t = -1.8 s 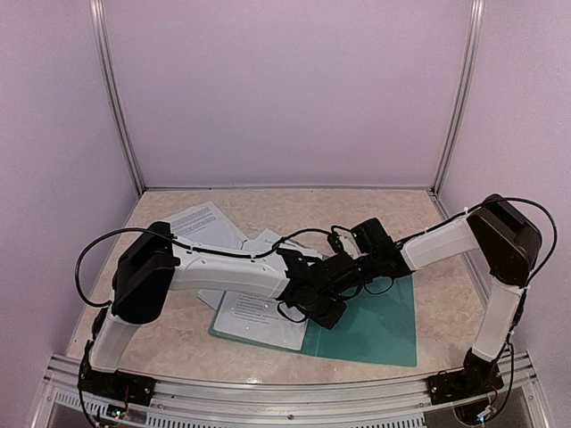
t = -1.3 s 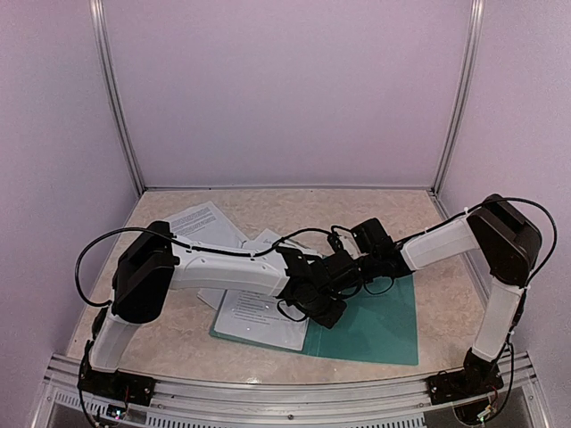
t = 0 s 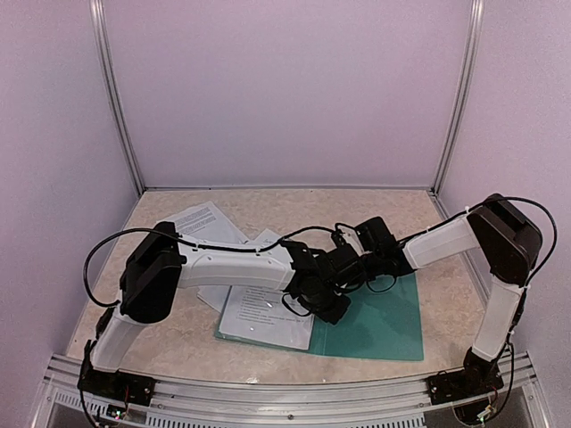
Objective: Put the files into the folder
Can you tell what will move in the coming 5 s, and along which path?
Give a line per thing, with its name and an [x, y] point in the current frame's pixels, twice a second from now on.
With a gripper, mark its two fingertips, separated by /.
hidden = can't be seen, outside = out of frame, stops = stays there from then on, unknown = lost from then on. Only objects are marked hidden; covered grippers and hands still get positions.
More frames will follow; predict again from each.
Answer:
green folder: [327, 304] [327, 304] [327, 304] [328, 304] [328, 304] [328, 304] [328, 304] [326, 305] [320, 304] [310, 301] [308, 300]
robot's left gripper: [330, 315]/[332, 316] [330, 317]/[332, 318] [331, 317]/[332, 318] [333, 315]/[334, 316] [334, 316]/[335, 316] [335, 316]/[336, 316] [332, 315]/[336, 318] [331, 314]/[338, 321] [324, 297]/[339, 310] [263, 271]/[288, 281] [243, 260]/[272, 266]
robot's right gripper: [329, 279]/[329, 279] [330, 276]/[330, 276] [330, 276]/[331, 276] [331, 275]/[332, 275] [330, 276]/[330, 276] [329, 276]/[330, 276] [329, 277]/[329, 277] [327, 278]/[327, 278] [321, 282]/[321, 282] [301, 280]/[301, 280] [311, 259]/[321, 254]

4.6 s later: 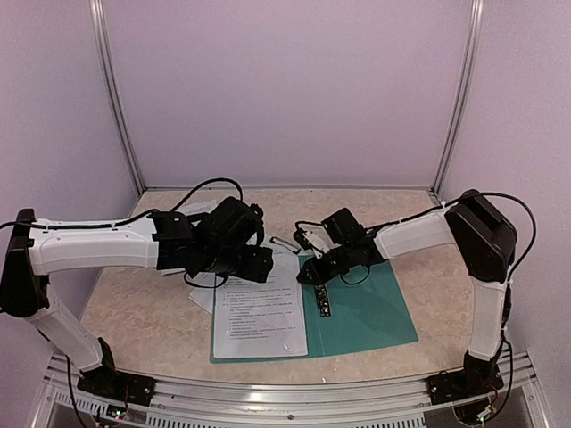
green folder: [308, 300] [308, 300] [308, 300] [308, 300] [308, 300] [308, 300] [307, 299] [307, 301] [310, 295] [310, 292] [307, 284]
robot's left gripper: [243, 259]/[272, 266] [258, 269]/[283, 274] [311, 271]/[330, 274] [311, 291]/[327, 293] [312, 290]/[322, 291] [315, 288]/[317, 288] [319, 287]/[319, 287] [319, 291]/[319, 291] [320, 284]/[320, 284] [319, 285]/[319, 285] [313, 272]/[313, 272]
robot's right gripper: [299, 279]/[303, 277] [328, 272]/[337, 269] [353, 309]/[358, 309] [349, 307]/[354, 307] [349, 309]/[353, 309] [338, 321]/[342, 320] [329, 321]/[333, 321] [325, 324]/[329, 325] [322, 321]/[326, 322] [324, 321]/[329, 322] [337, 310]/[343, 310]

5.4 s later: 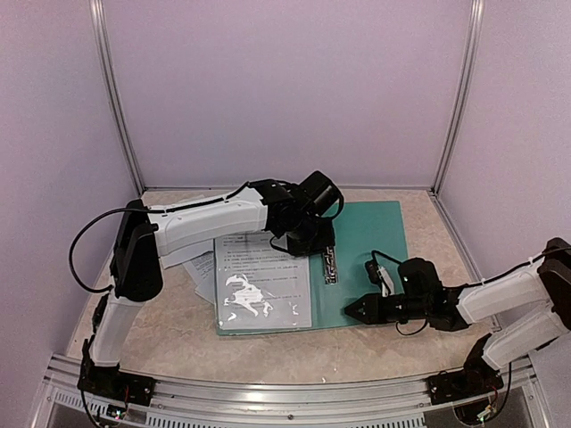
green folder: [314, 267] [300, 282] [286, 297] [282, 298] stops
robot's left gripper: [322, 249]/[322, 249] [290, 271]/[290, 271] [284, 283]/[284, 283] stops
robot's right gripper: [346, 310]/[352, 310] [343, 317]/[350, 317] [325, 303]/[330, 304] [314, 305]/[318, 306] [306, 303]/[309, 305] [302, 304]/[305, 306] stops

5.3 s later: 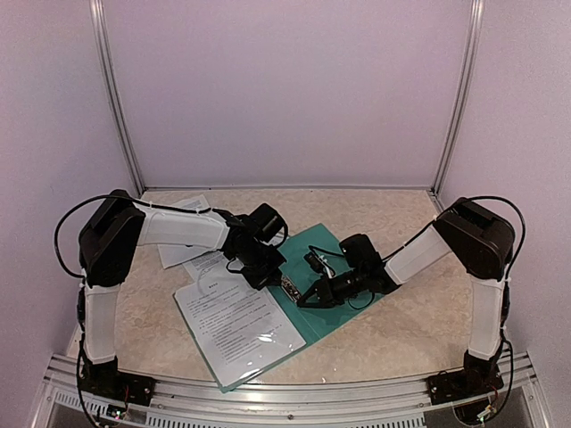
green folder: [279, 295] [282, 293] [284, 292] [286, 290] [288, 289] [290, 289] [294, 294] [299, 293] [295, 294] stops
robot's left gripper: [280, 284]/[280, 284] [281, 283]/[281, 283] [282, 281]/[282, 281] [286, 280]/[286, 280] [288, 280]/[288, 280] [291, 279]/[291, 279] [295, 280]/[295, 280] [302, 280]/[302, 280] [317, 280]/[323, 278] [299, 266]/[322, 261] [266, 251]/[292, 240]
robot's right gripper: [300, 306]/[301, 306] [302, 304]/[302, 304] [305, 302]/[305, 302] [309, 299]/[309, 299] [312, 297]/[312, 297] [313, 295]/[313, 295] [310, 283]/[313, 283] [325, 255]/[334, 253] [348, 260]/[359, 258] [347, 272]/[360, 265] [306, 289]/[320, 270]

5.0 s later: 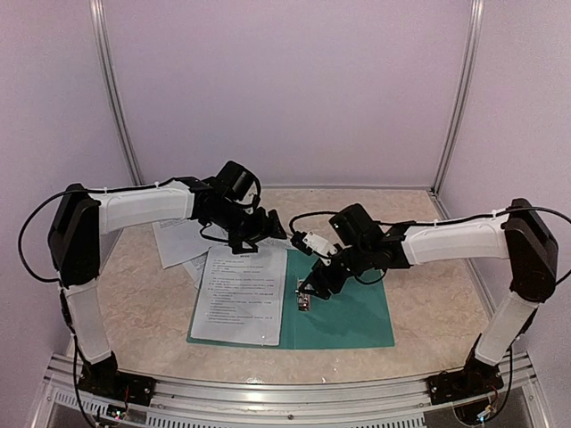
green folder: [293, 294] [293, 294] [293, 294] [294, 294] [294, 294] [294, 294] [299, 295] [306, 297] [320, 300] [338, 303] [348, 305]
printed white paper sheets: [194, 235] [194, 235] [194, 235] [194, 235] [194, 235] [194, 235] [197, 237] [200, 240] [209, 243] [221, 247] [227, 250]
clipboard with printed page: [260, 267] [260, 267] [260, 267] [260, 267] [260, 267] [260, 267] [261, 268] [264, 270] [276, 272] [293, 275] [302, 276]
robot's left gripper: [258, 250]/[286, 237] [240, 244]/[267, 229] [241, 245]/[268, 229] [240, 249]/[267, 234] [234, 257]/[262, 244] [202, 260]/[233, 252] [202, 260]/[231, 253] [212, 265]/[241, 258] [233, 269]/[263, 265] [257, 275]/[287, 271] [232, 256]/[264, 249]
robot's right gripper: [300, 291]/[314, 271] [292, 293]/[297, 284] [295, 283]/[298, 276] [302, 264]/[311, 252] [301, 252]/[316, 237] [335, 286]/[352, 275] [338, 288]/[355, 279] [339, 286]/[356, 276] [343, 290]/[360, 281] [344, 284]/[362, 274] [299, 242]/[321, 232]

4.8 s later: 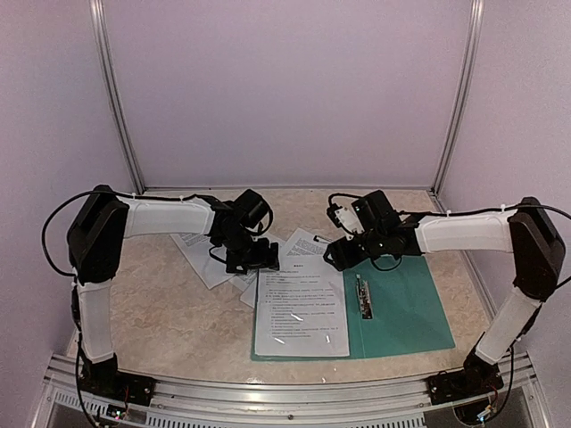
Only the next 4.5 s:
printed white paper sheets: [227, 250] [227, 250] [229, 249] [231, 249] [235, 250] [236, 249] [235, 247] [228, 236] [220, 203] [259, 181]
robot's left gripper: [247, 271]/[278, 268] [210, 253]/[242, 244] [189, 271]/[220, 259] [196, 276]/[222, 263] [205, 272]/[229, 258] [206, 273]/[231, 260] [203, 273]/[229, 262] [185, 271]/[213, 260] [168, 257]/[197, 245] [164, 245]/[194, 232]
robot's right gripper: [325, 258]/[345, 248] [273, 229]/[295, 221] [260, 237]/[280, 232] [260, 242]/[275, 238] [257, 246]/[269, 243] [258, 248]/[266, 246] [259, 248]/[260, 247] [254, 236]/[255, 236] [245, 200]/[245, 200] [264, 162]/[264, 162]

